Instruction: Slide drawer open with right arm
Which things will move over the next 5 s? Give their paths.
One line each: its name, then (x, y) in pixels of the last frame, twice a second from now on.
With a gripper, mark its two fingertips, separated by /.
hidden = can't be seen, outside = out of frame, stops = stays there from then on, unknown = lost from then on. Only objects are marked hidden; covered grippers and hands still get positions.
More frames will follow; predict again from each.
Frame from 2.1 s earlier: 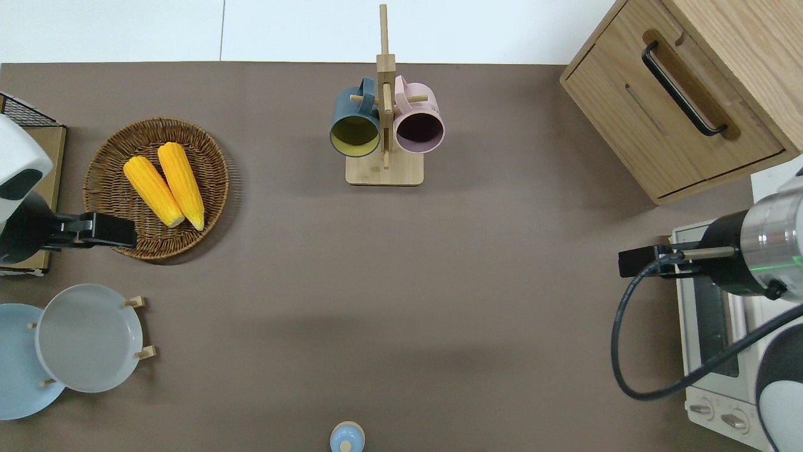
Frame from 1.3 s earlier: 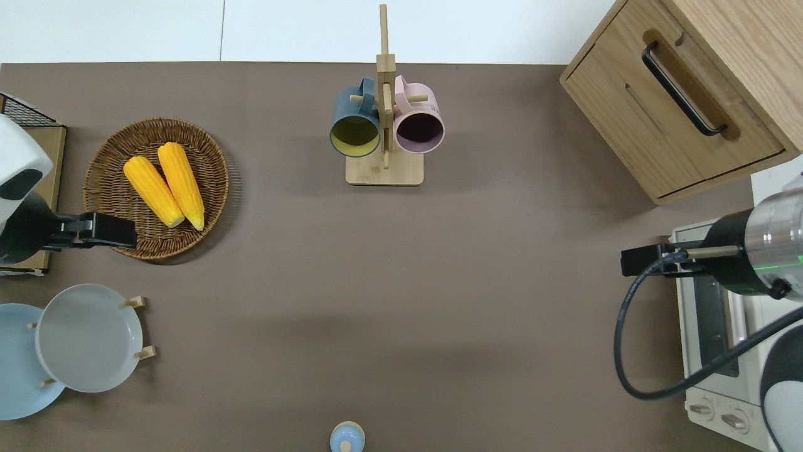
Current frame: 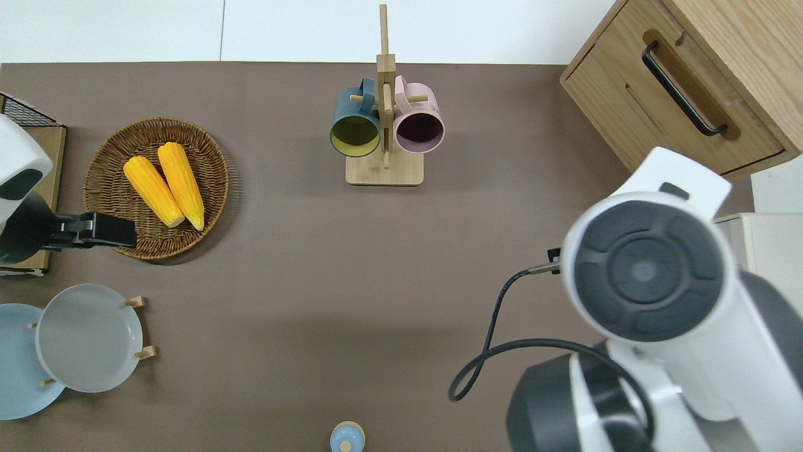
right gripper: (550, 254)/(553, 269) (585, 216)/(588, 229) (620, 178)/(624, 188) (614, 168)/(613, 177) (612, 157)/(607, 164) (637, 134)/(630, 142) (657, 110)/(651, 119) (676, 99)/(669, 108) (692, 89)/(684, 98) (698, 83)/(691, 93) (694, 88)/(690, 94)

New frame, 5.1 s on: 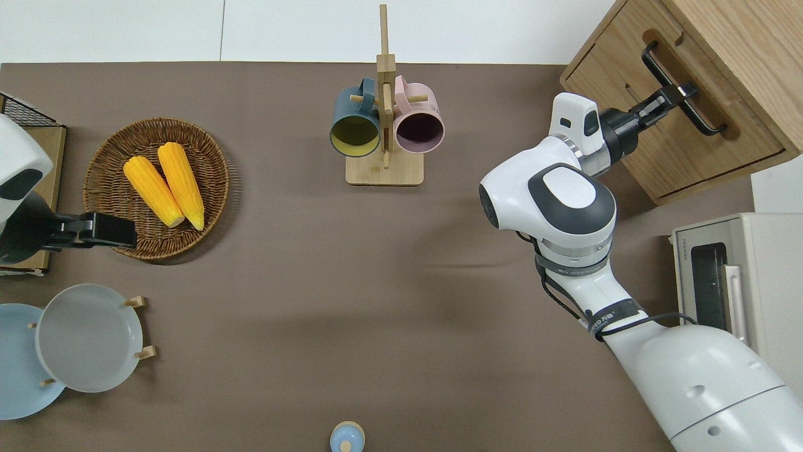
wooden drawer with black handle: (694, 85) (692, 87) (682, 93) (669, 103) (654, 113) (637, 125) (628, 130) stops
small green carton: hidden hidden hidden (686, 111) (661, 129) (631, 151) (612, 166) (605, 170) stops
right gripper: (694, 89)/(690, 94) (690, 91)/(687, 96) (672, 103)/(669, 108) (643, 123)/(641, 129) (616, 144)/(613, 150) (583, 169)/(581, 174) (562, 185)/(560, 190) (555, 190)/(553, 196) (559, 189)/(553, 198) (551, 196)/(545, 205) (538, 206)/(532, 214)

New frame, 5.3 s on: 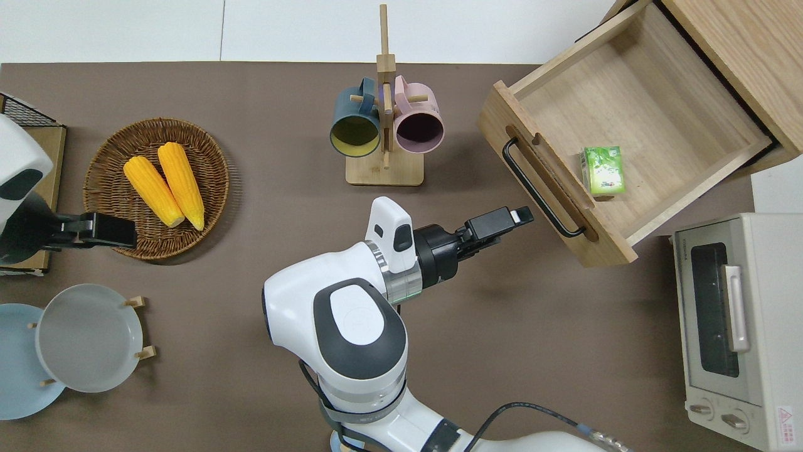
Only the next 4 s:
right gripper: (529, 212)/(524, 220) (535, 212)/(539, 225) (606, 196)/(609, 213) (580, 227)/(584, 243) (629, 240)/(631, 256) (645, 242)/(648, 259) (651, 243)/(654, 260) (656, 242)/(658, 260) (672, 237)/(673, 254)

